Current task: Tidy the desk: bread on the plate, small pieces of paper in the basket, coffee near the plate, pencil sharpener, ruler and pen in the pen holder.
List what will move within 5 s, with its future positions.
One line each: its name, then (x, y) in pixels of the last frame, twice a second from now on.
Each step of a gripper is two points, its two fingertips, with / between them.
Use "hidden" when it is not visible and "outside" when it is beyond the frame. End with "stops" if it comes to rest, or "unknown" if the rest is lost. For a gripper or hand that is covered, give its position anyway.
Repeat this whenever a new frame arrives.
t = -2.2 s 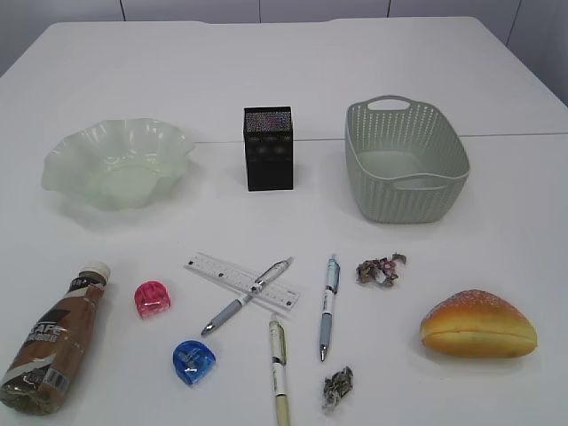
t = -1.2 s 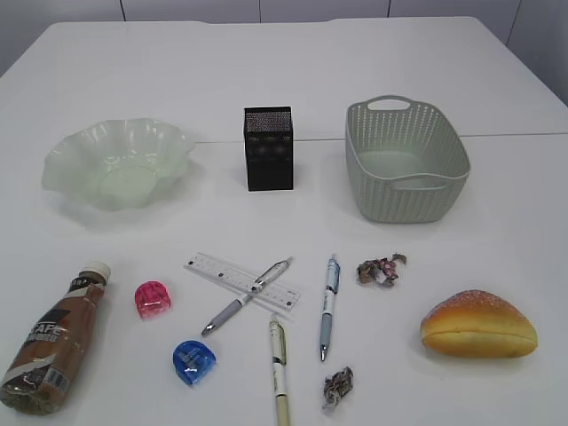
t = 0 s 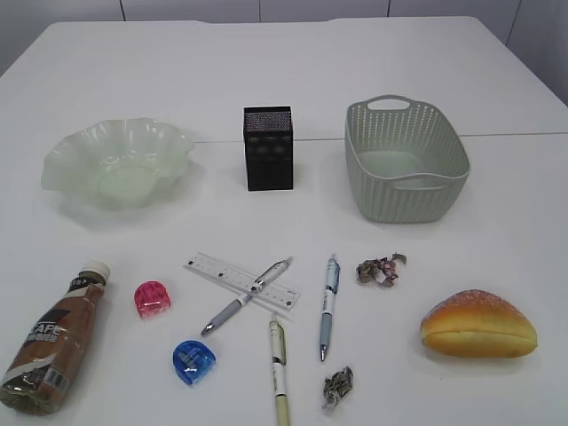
sugared bread roll: (478, 325) (478, 325) (478, 325) (478, 325) (478, 325) (478, 325) (479, 325) (480, 325) (480, 327) (479, 328) (473, 307)
robot's right gripper: outside outside (544, 276)/(566, 239) (526, 316)/(540, 280) (543, 338)/(530, 292) (541, 351)/(519, 305) (535, 350)/(516, 299) (528, 356)/(510, 307) (522, 359)/(506, 312) (520, 347)/(511, 323) (521, 335)/(511, 312)

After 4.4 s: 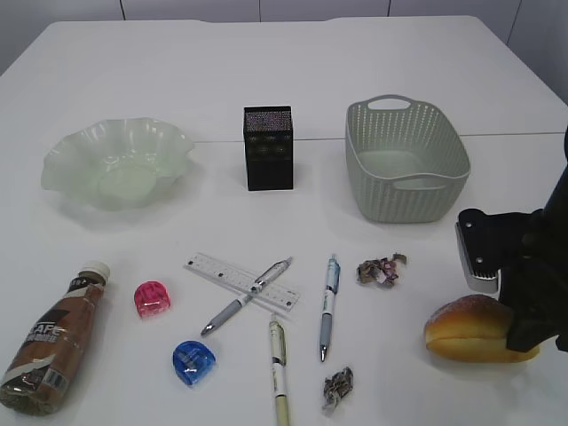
sugared bread roll: (480, 330) (474, 310) (452, 279) (406, 234) (359, 189) (309, 179) (300, 175) (297, 171) (295, 169) (299, 172) (306, 184)
robot's left gripper: outside outside outside outside outside outside outside (30, 93)/(54, 143) (98, 54)/(123, 134) (164, 61)/(183, 146) (184, 42)/(206, 143)
robot's right gripper: (519, 346)/(510, 323) (523, 338)/(513, 316) (505, 300)/(498, 276) (477, 251)/(475, 225) (400, 227)/(401, 197) (339, 221)/(343, 190) (337, 220)/(342, 189) (336, 211)/(343, 182) (328, 211)/(335, 184) (336, 213)/(343, 186) (342, 220)/(347, 191)

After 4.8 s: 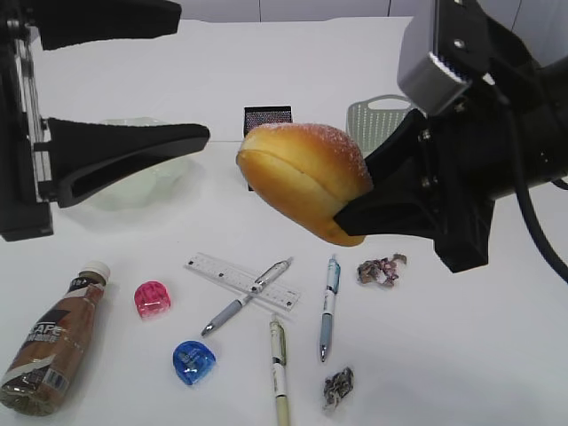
sugared bread roll: (305, 183) (306, 188) (307, 193) (280, 179) (276, 191) (275, 194) (274, 190) (274, 179) (267, 168) (247, 158) (193, 141)
robot's left gripper: (174, 28)/(198, 130) (206, 85)/(217, 182) (222, 114)/(227, 208) (241, 128)/(243, 225) (242, 122)/(250, 212) (250, 147)/(254, 222) (252, 158)/(255, 190) (249, 149)/(254, 178) (243, 143)/(248, 169) (228, 132)/(236, 155) (180, 118)/(189, 133)
robot's right gripper: (342, 220)/(347, 191) (348, 223)/(352, 193) (353, 225)/(354, 194) (321, 215)/(324, 184) (319, 229)/(319, 197) (319, 229)/(319, 197) (316, 228)/(317, 195) (318, 233)/(320, 177) (330, 221)/(334, 167) (351, 224)/(359, 174) (351, 224)/(361, 175)

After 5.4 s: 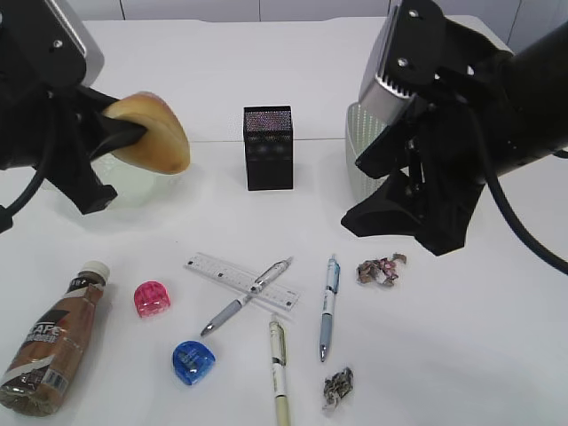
sugared bread roll: (146, 133) (79, 114) (119, 114) (126, 143) (118, 153) (91, 171) stops
robot's left gripper: (126, 114)/(135, 126) (58, 98)/(68, 106) (104, 96)/(112, 103) (116, 131)/(123, 137) (109, 127)/(128, 144) (98, 123)/(129, 150) (97, 107)/(131, 137) (147, 112)/(178, 143) (135, 65)/(175, 92) (155, 63)/(193, 88) (161, 66)/(200, 84)

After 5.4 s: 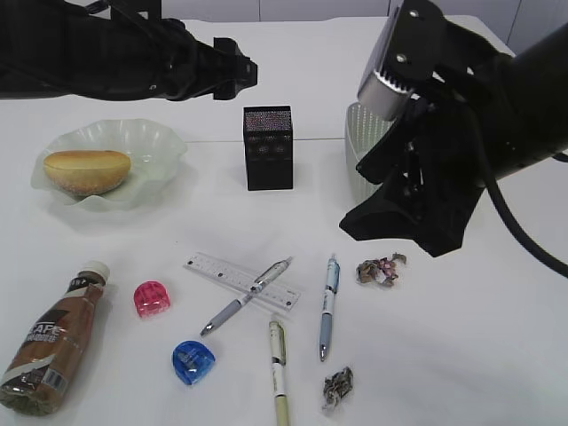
crumpled pinkish paper: (381, 271) (381, 271) (381, 271) (381, 271) (381, 271) (381, 271) (381, 271) (381, 271) (382, 271) (382, 270) (378, 221)
robot's left gripper: (215, 72)/(252, 72) (280, 95)/(311, 76) (273, 186)/(305, 179) (213, 206)/(244, 217) (128, 192)/(163, 196) outside/(40, 177) outside outside outside outside outside
robot's right gripper: (350, 228)/(362, 180) (349, 229)/(361, 182) (349, 228)/(361, 181) (333, 214)/(358, 179) (399, 245)/(444, 232) (375, 264)/(418, 253) (379, 268)/(419, 262) (361, 258)/(399, 255) (361, 275)/(400, 272) (374, 281)/(390, 280) (365, 223)/(379, 222)

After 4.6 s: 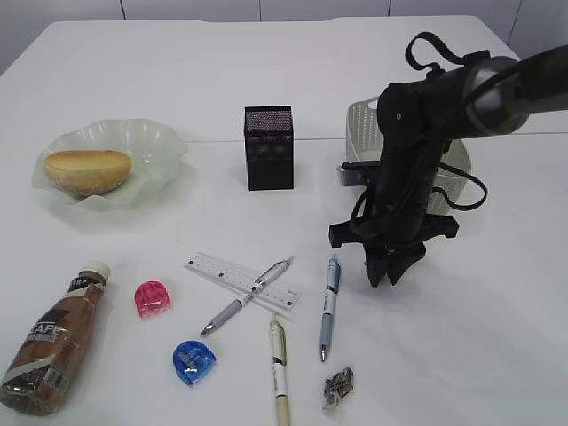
crumpled pinkish paper: (382, 270) (381, 218) (395, 201) (406, 187) hidden hidden hidden hidden hidden hidden hidden
robot's right gripper: (375, 281)/(389, 280) (364, 197)/(378, 196) (408, 109)/(423, 109) (399, 148)/(438, 151) (394, 122)/(438, 125) (397, 212)/(445, 203) (353, 366)/(397, 334) (331, 391)/(375, 360) (324, 409)/(367, 380) (324, 416)/(363, 390) (331, 406)/(352, 392)

